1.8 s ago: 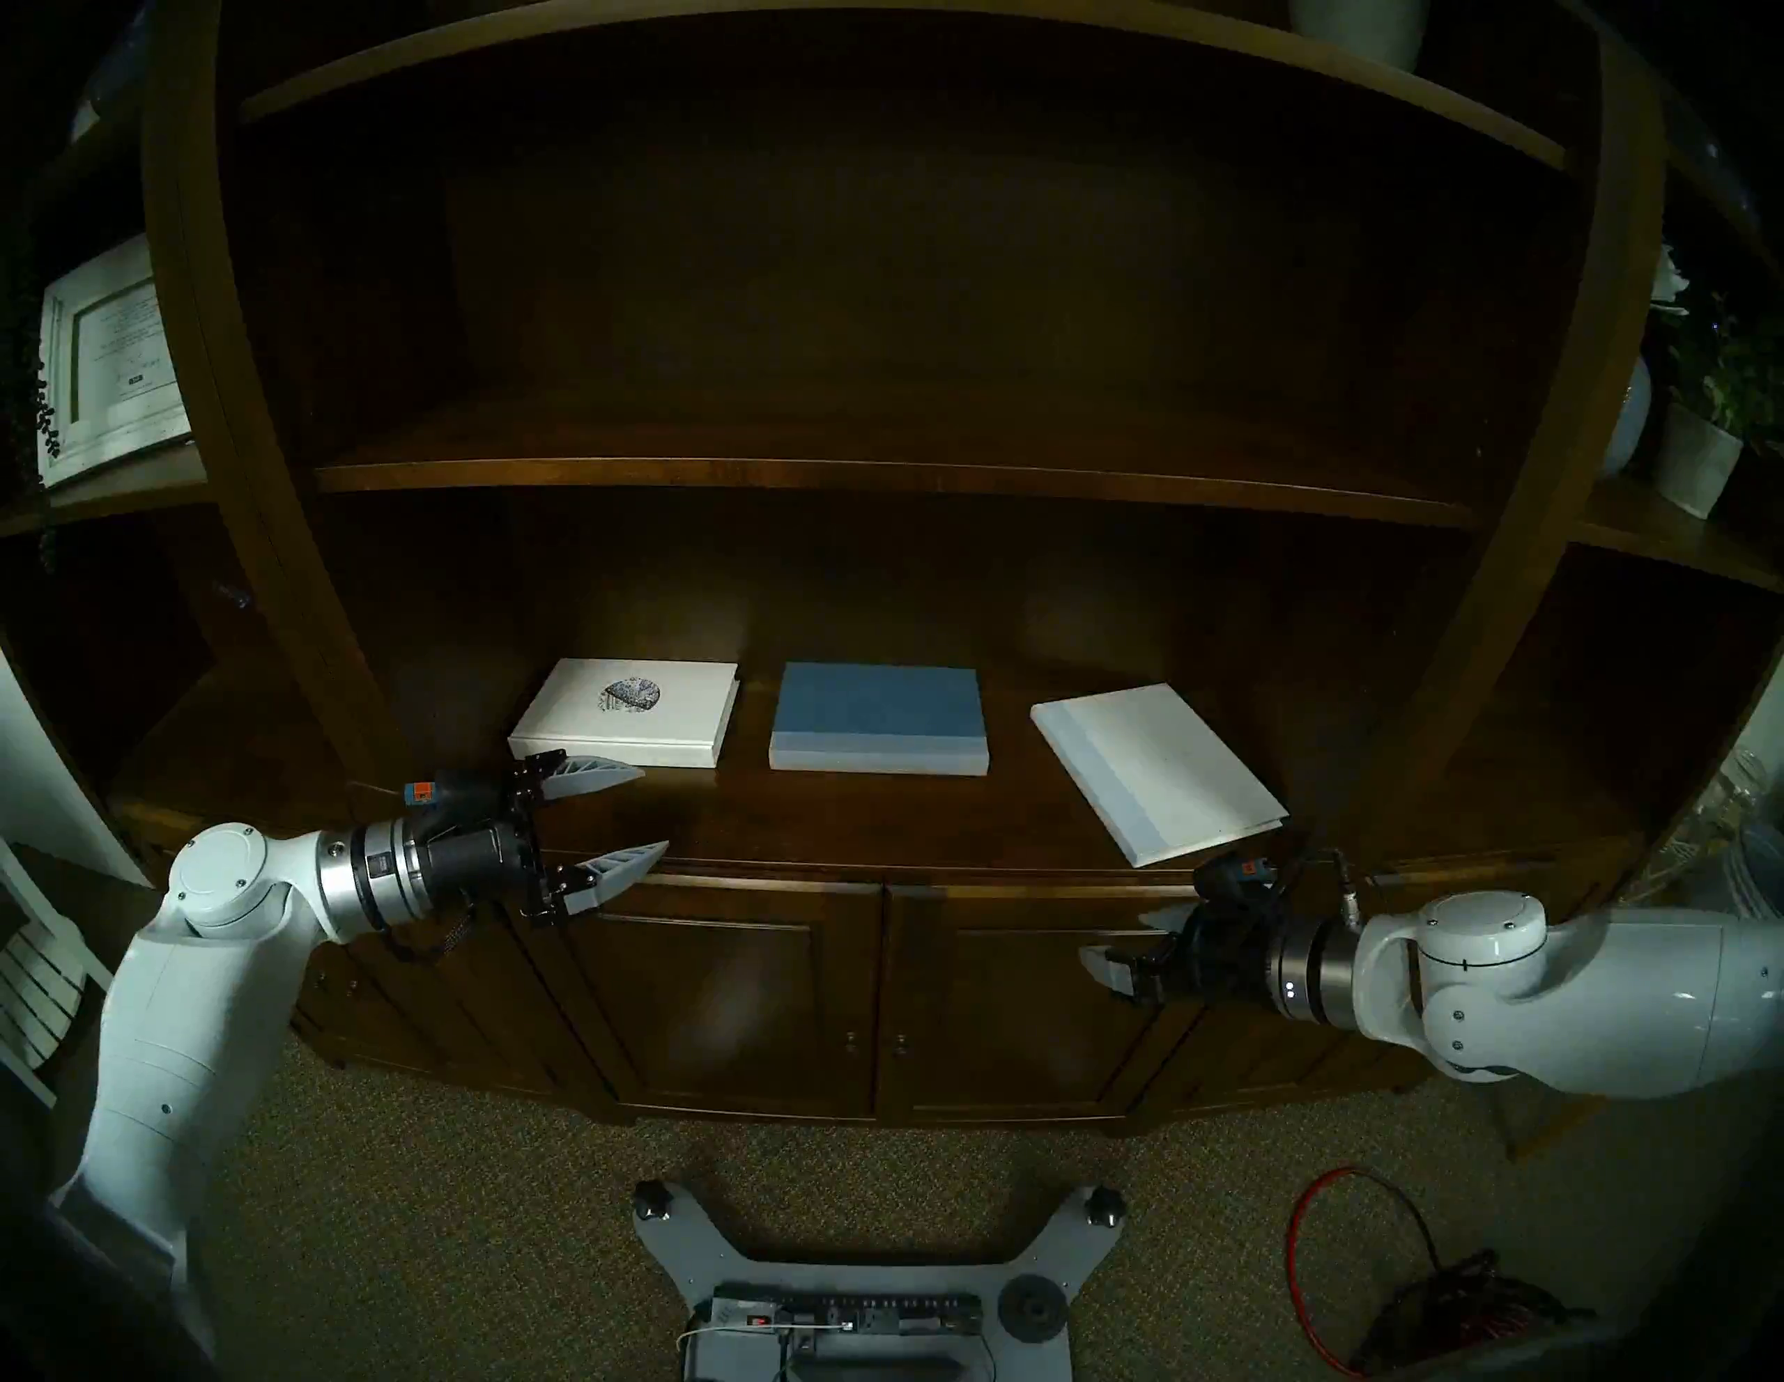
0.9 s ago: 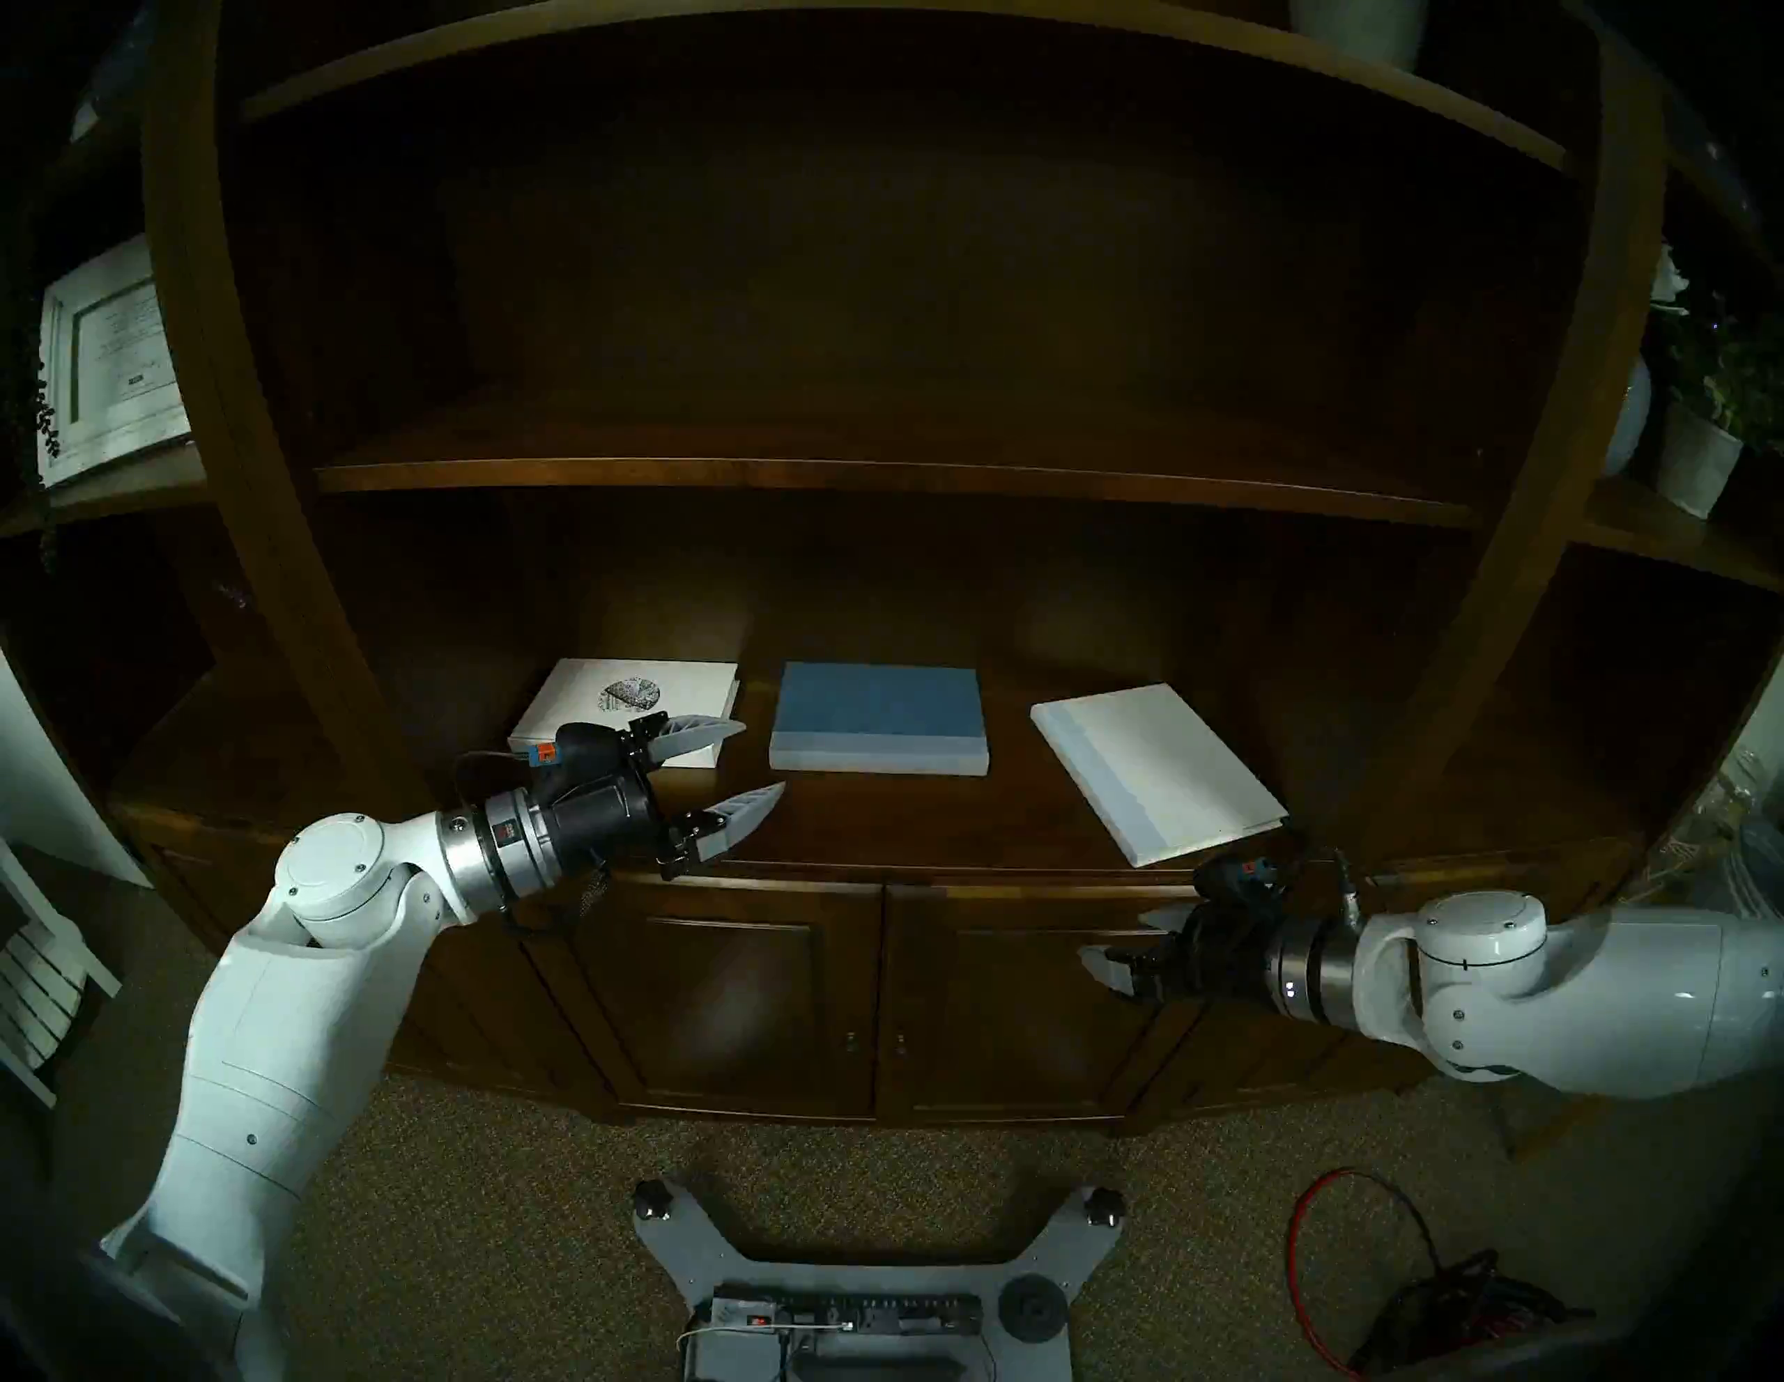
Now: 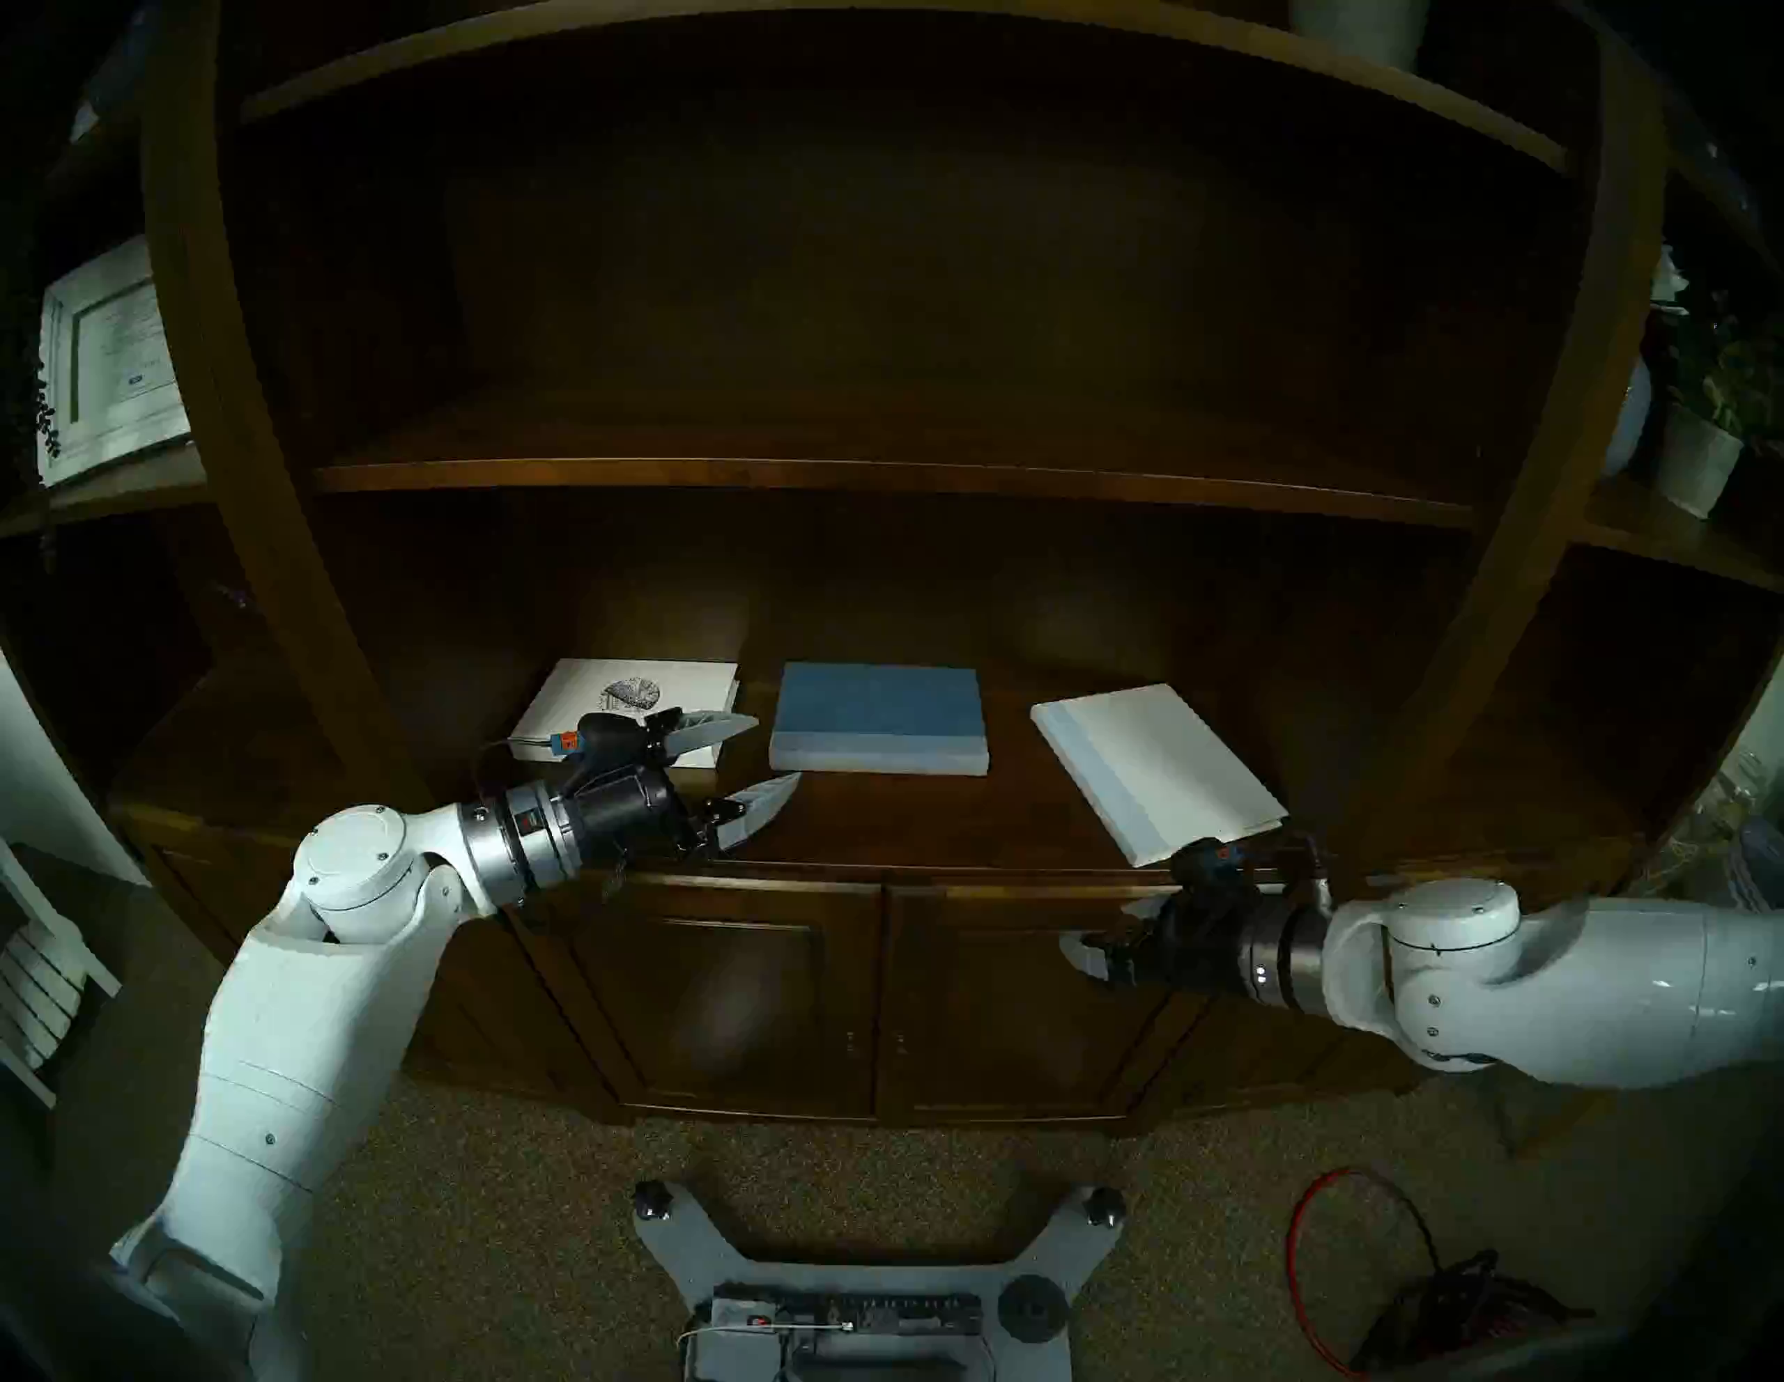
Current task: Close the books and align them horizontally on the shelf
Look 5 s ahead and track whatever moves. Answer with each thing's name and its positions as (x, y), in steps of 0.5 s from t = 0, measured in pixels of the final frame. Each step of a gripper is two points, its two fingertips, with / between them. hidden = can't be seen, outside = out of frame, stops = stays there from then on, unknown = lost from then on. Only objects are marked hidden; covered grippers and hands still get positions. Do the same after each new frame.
robot's right gripper: (1152, 919)/(1093, 947) (1047, 889)/(979, 915) (1051, 881)/(973, 894) (1118, 866)/(1033, 874) (1146, 856)/(1059, 862) (1176, 866)/(1086, 865) (1195, 892)/(1104, 886) (1210, 899)/(1120, 892) (1219, 875)/(1131, 865) stops

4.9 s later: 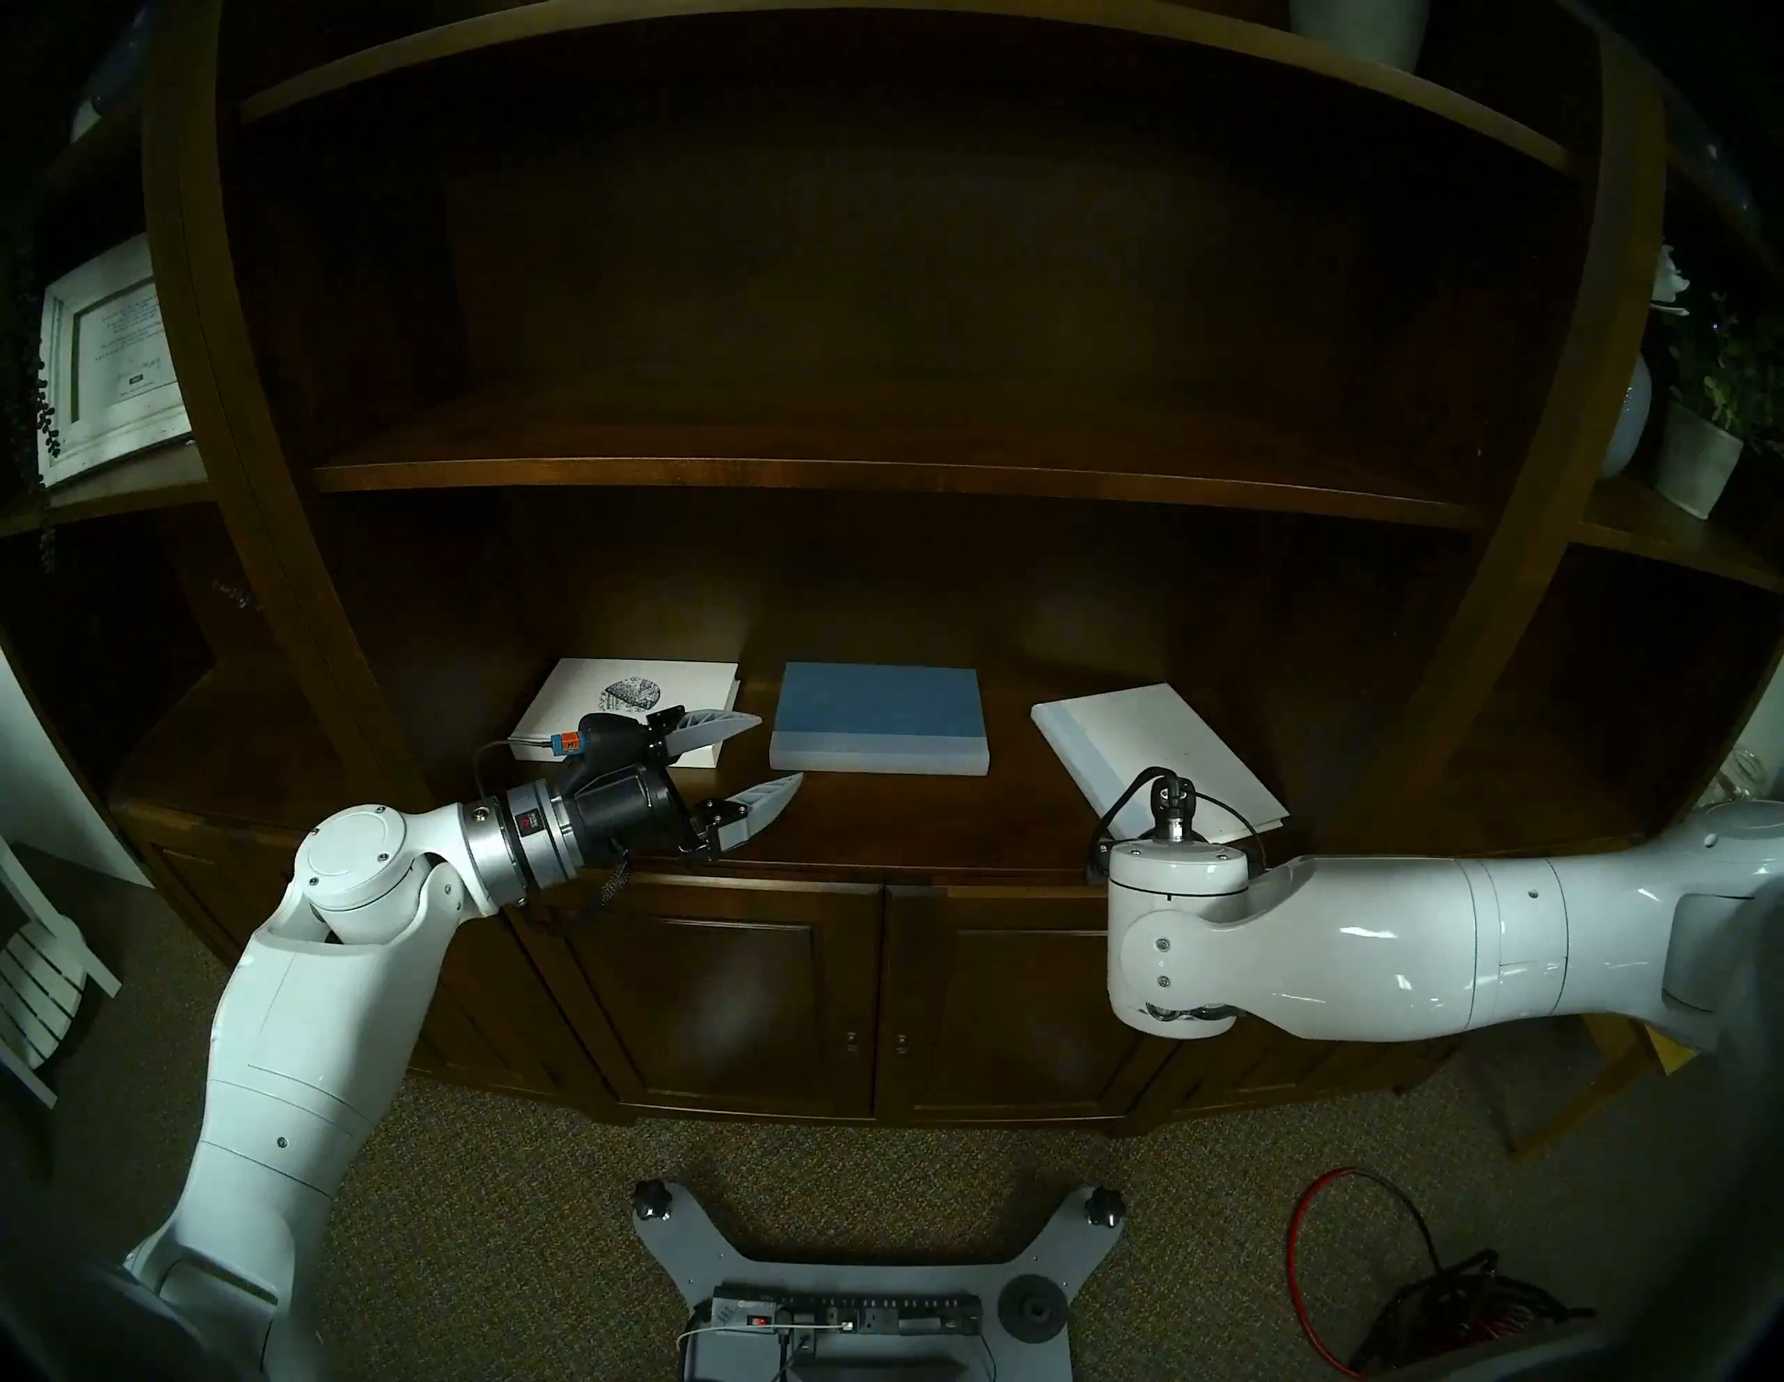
robot's right gripper: (1214, 865)/(1127, 859) (1213, 855)/(1126, 851) (1215, 850)/(1129, 848) (1217, 858)/(1129, 854) (1172, 852)/(1078, 842) (1182, 860)/(1079, 853) (1216, 777)/(1117, 770) (1191, 754)/(1102, 751) (1196, 732)/(1112, 726) (1200, 716)/(1121, 708) (1200, 706)/(1127, 699)

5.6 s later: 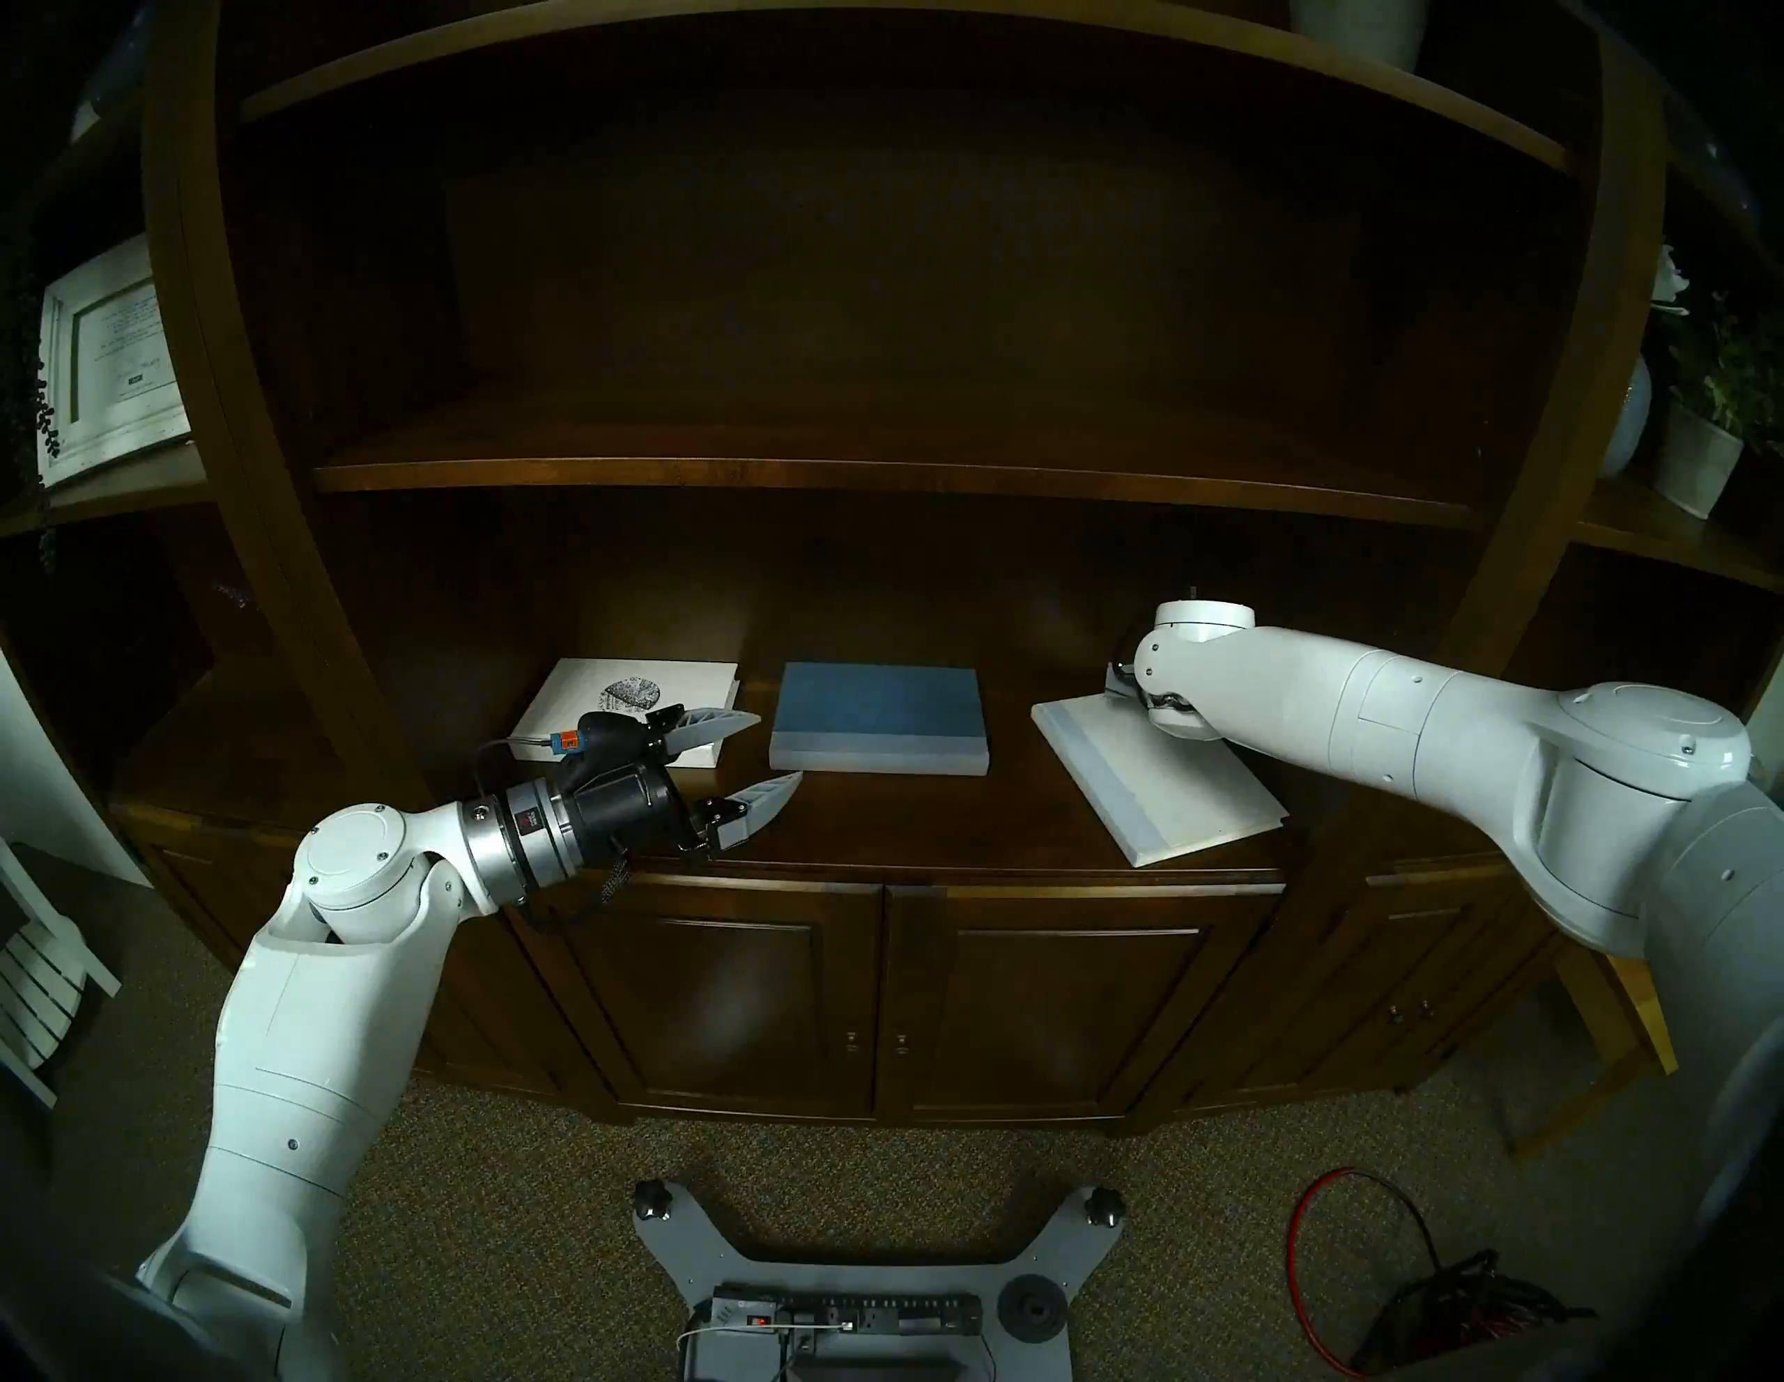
white book with pale blue spine: (1154, 769) (1154, 769) (1154, 769) (1145, 781) (1134, 797) (1130, 809) (1125, 820) stops
robot's right gripper: (1200, 694)/(1131, 686) (1193, 704)/(1127, 691) (1191, 705)/(1127, 690) (1181, 710)/(1117, 694) (1160, 722)/(1095, 709) (1150, 728)/(1084, 719) (1122, 731)/(1054, 732) (1085, 732)/(1014, 739) (1073, 729)/(997, 739) (1042, 810)/(961, 825) (1057, 897)/(968, 915)

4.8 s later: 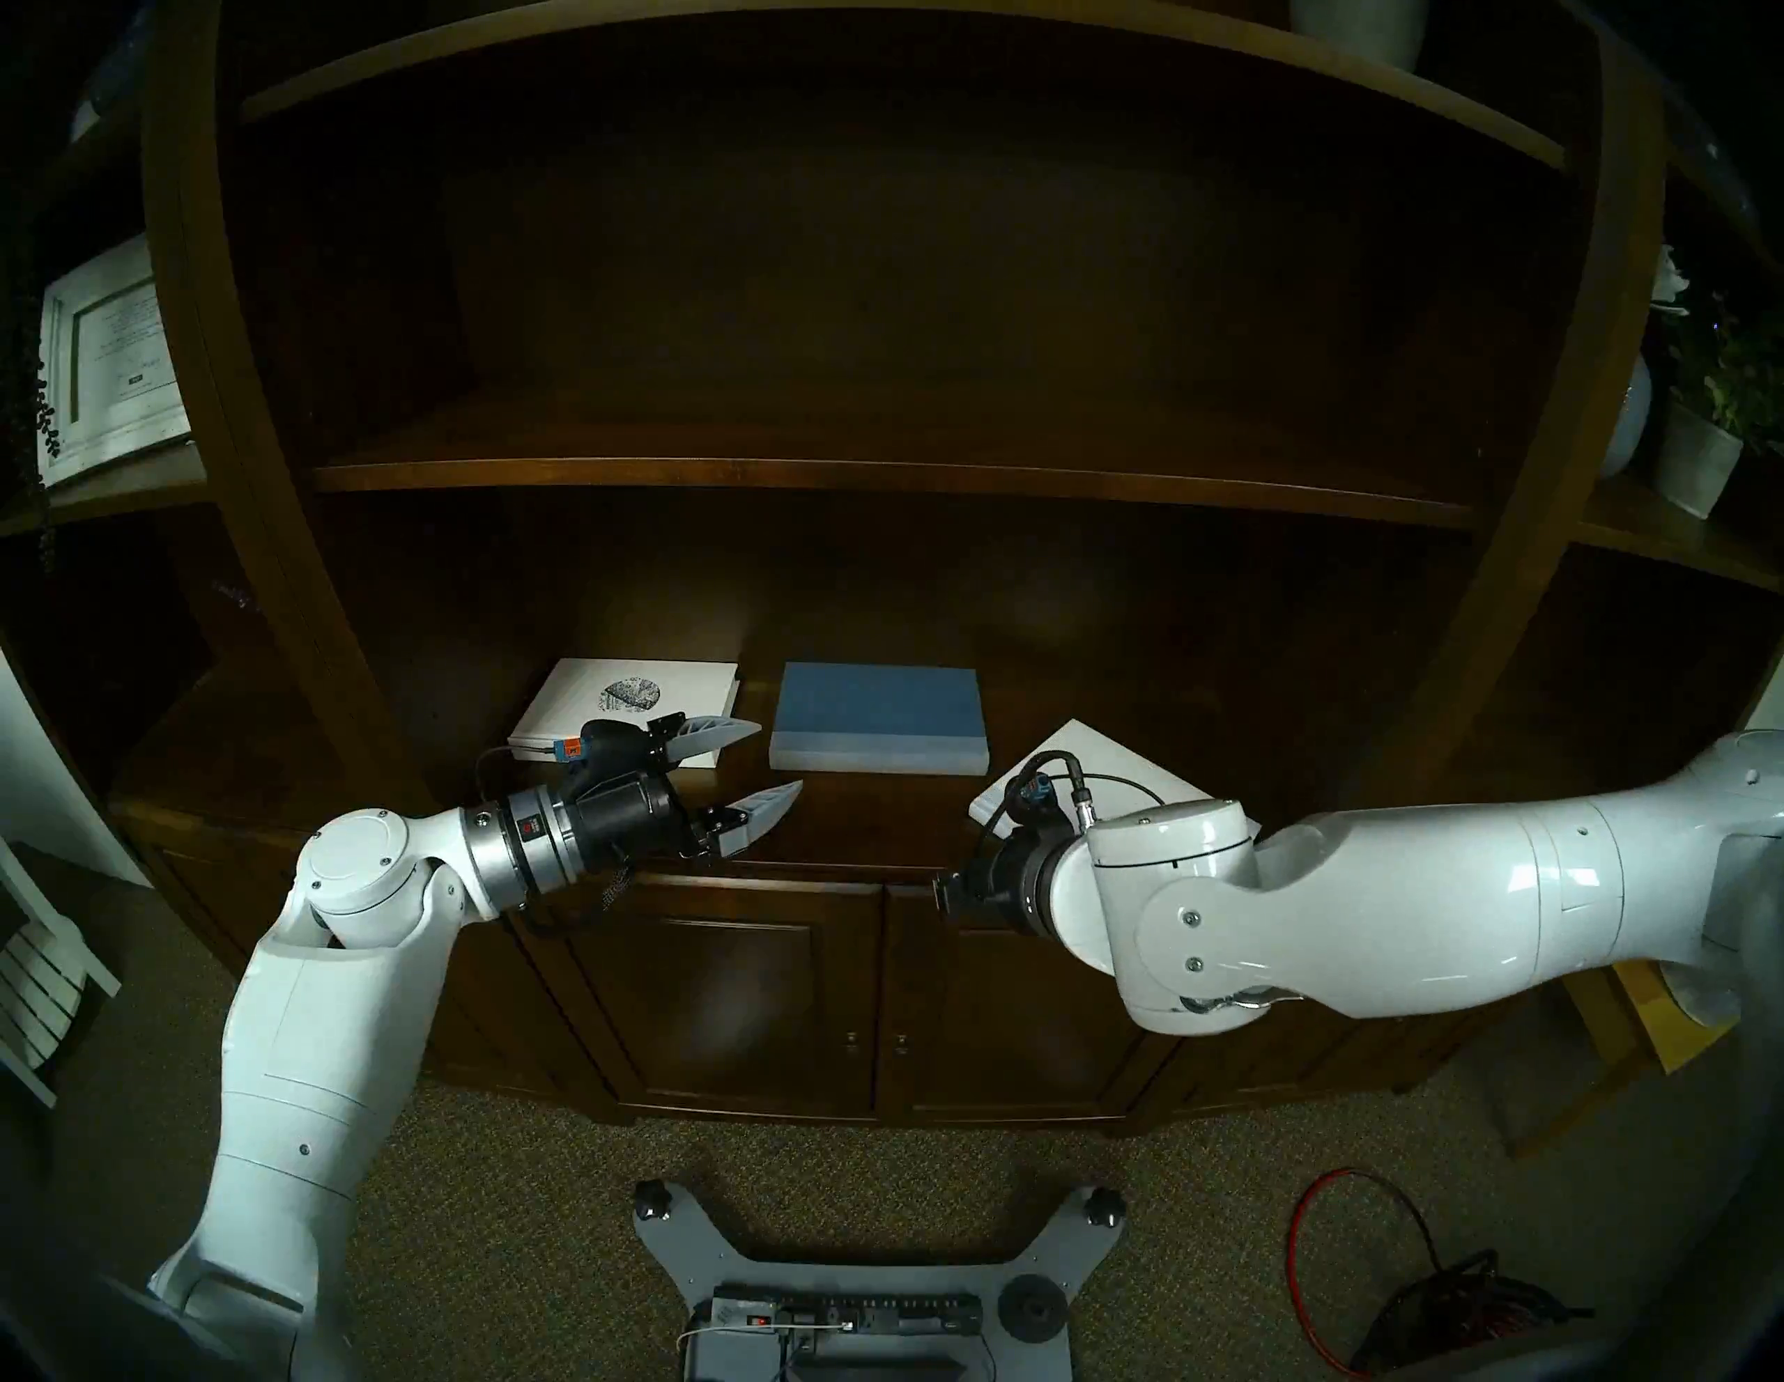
white book with pale blue spine: (1118, 828) (1118, 828) (1118, 828) (1118, 828) (1118, 828) (1118, 828) (1118, 828) (1121, 822) (1124, 813) (1129, 798) (1132, 791)
robot's right gripper: (1048, 867)/(962, 885) (1093, 947)/(996, 966) (1242, 966)/(1138, 965) (1303, 969)/(1198, 955) (1257, 982)/(1152, 971) (1245, 977)/(1143, 966) (1233, 962)/(1136, 952) (1236, 943)/(1144, 933) (1235, 921)/(1146, 914) (1244, 878)/(1156, 877) (1244, 826)/(1157, 828)

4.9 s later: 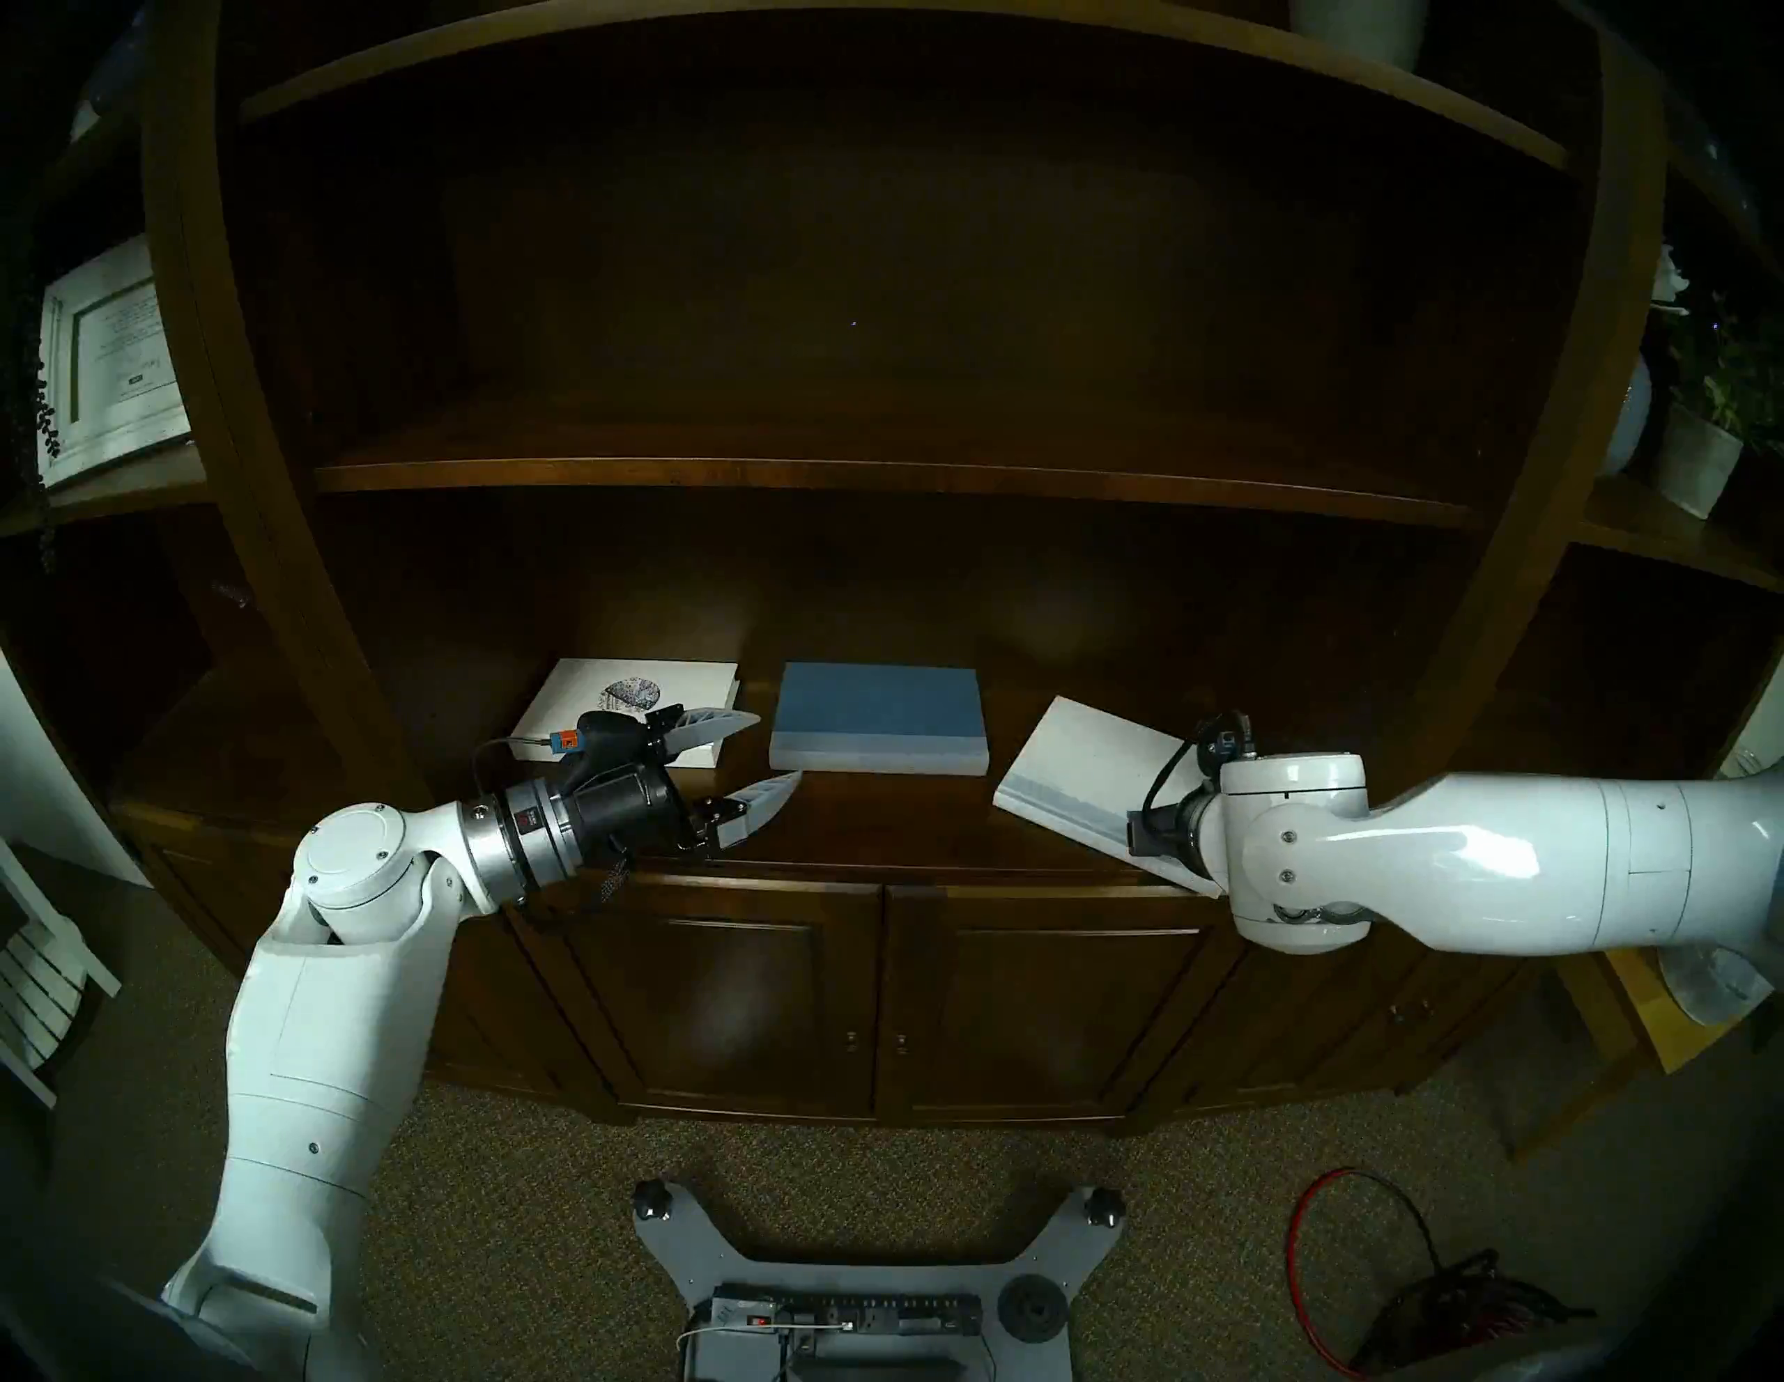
robot's right gripper: (1246, 832)/(1158, 833) (1219, 837)/(1129, 839) (1229, 894)/(1132, 890) (1238, 882)/(1151, 871) (1221, 873)/(1140, 864) (1221, 869)/(1139, 864) (1245, 827)/(1162, 823) (1226, 807)/(1144, 804) (1155, 846)/(1066, 846) (1133, 856)/(1046, 851) (1158, 858)/(1073, 846)

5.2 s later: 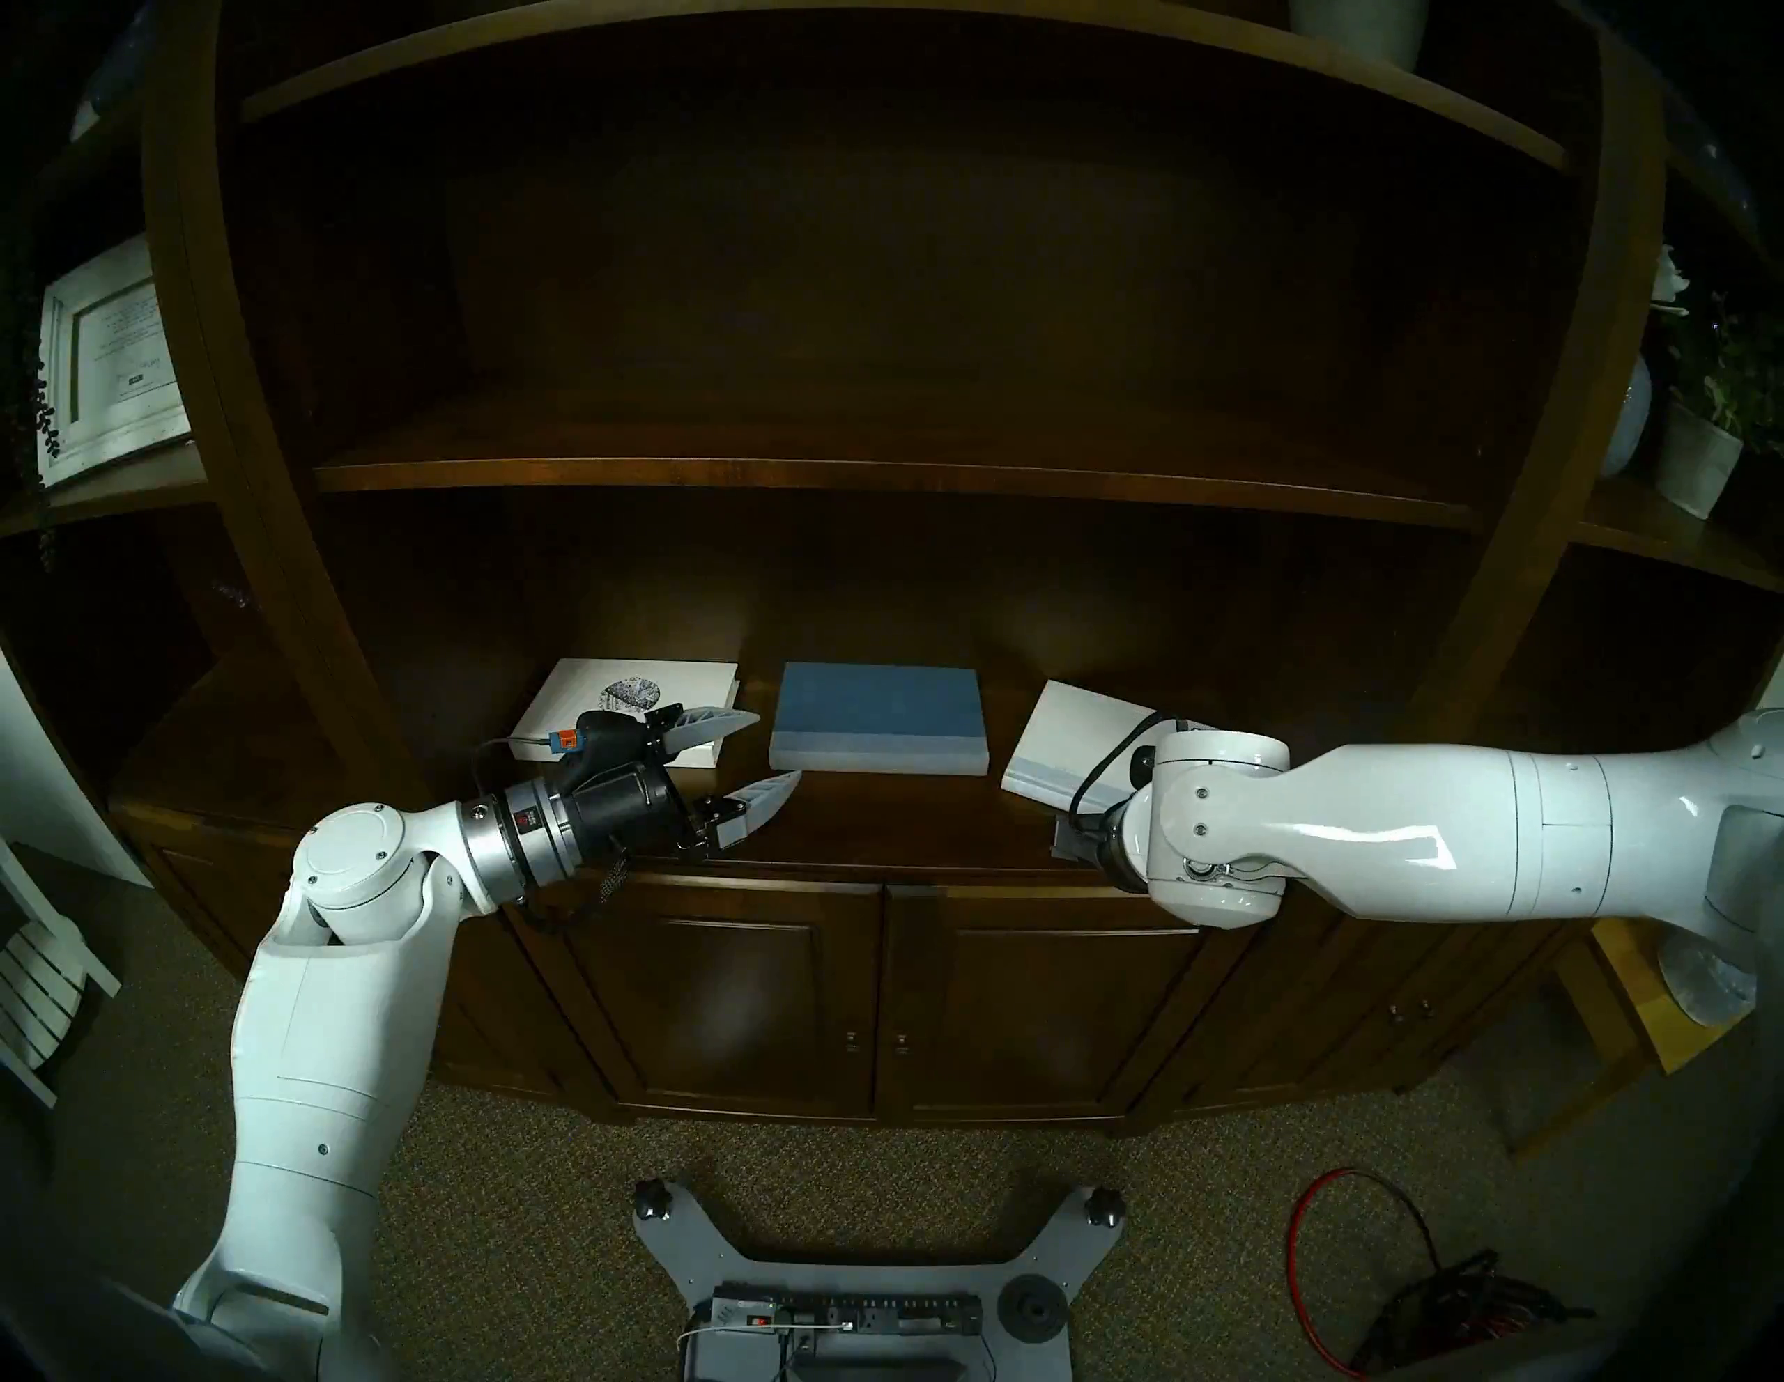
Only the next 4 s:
robot's right gripper: (1161, 859)/(1078, 846) (1173, 846)/(1094, 831) (1167, 821)/(1090, 814) (1160, 814)/(1084, 811) (1175, 837)/(1095, 830) (1105, 899)/(1020, 900) (1089, 1040)/(997, 1055) (1145, 973)/(1050, 984) (1187, 863)/(1092, 873)

